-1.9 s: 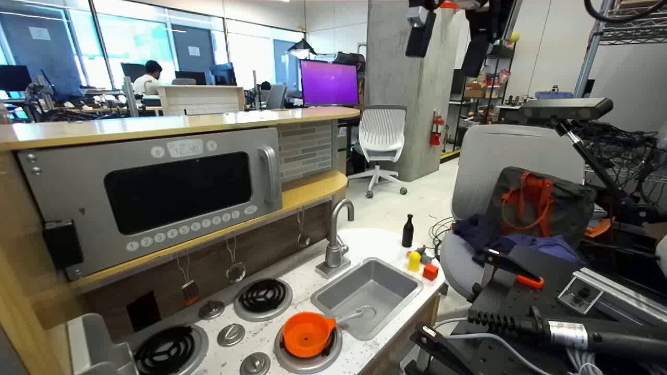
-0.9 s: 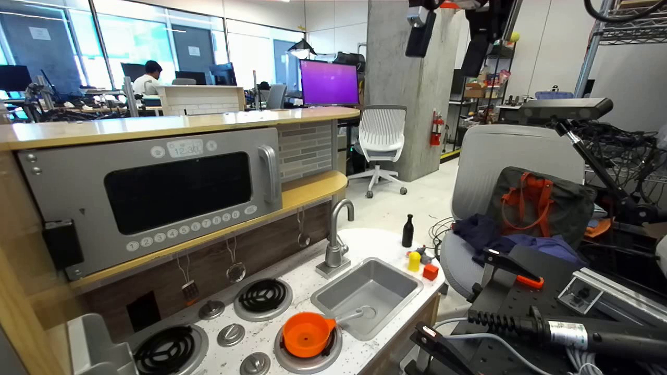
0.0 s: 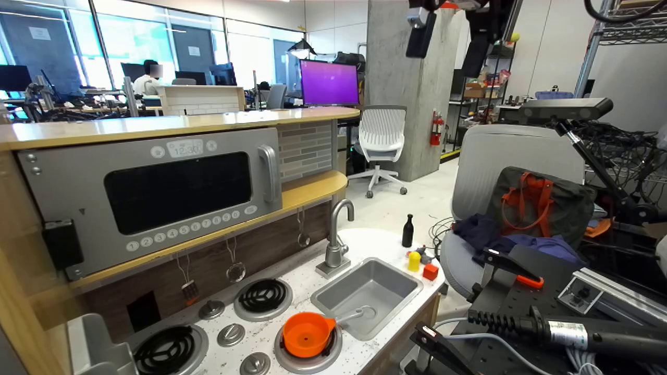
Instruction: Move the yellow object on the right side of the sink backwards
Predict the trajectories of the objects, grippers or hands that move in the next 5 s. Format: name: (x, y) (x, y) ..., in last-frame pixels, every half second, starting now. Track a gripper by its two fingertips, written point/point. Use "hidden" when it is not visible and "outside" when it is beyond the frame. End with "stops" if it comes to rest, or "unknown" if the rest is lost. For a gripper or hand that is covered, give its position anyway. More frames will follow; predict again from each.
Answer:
gripper: (467, 76)/(418, 60) (450, 105)/(406, 98) (446, 131)/(411, 131) (433, 181)/(401, 185) (426, 225)/(399, 232) (423, 246)/(399, 256) (418, 248)/(396, 258) (419, 246)/(398, 256) (423, 249)/(402, 259) (422, 255)/(405, 263) (417, 257)/(409, 261)

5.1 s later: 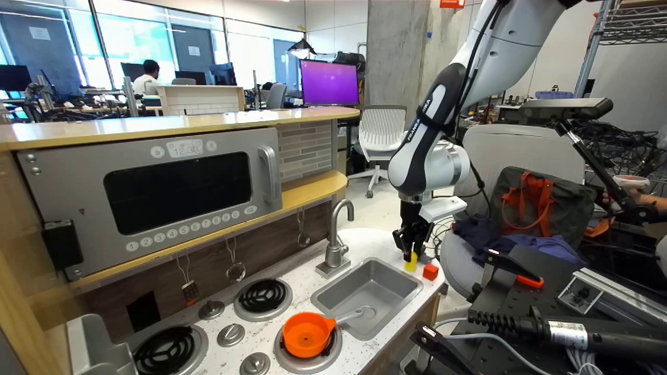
yellow cylinder block: (411, 261) (407, 250) (406, 244) (407, 240) (405, 242) (403, 244) stops
gripper: (417, 256)/(409, 260) (414, 247)/(406, 251) (412, 233)/(404, 236) (414, 234)/(406, 237) (413, 239)/(404, 241) (409, 241)/(400, 242) (411, 244)/(397, 244) (416, 241)/(389, 242) (419, 244)/(391, 245) (435, 248)/(404, 249) (458, 247)/(426, 253)

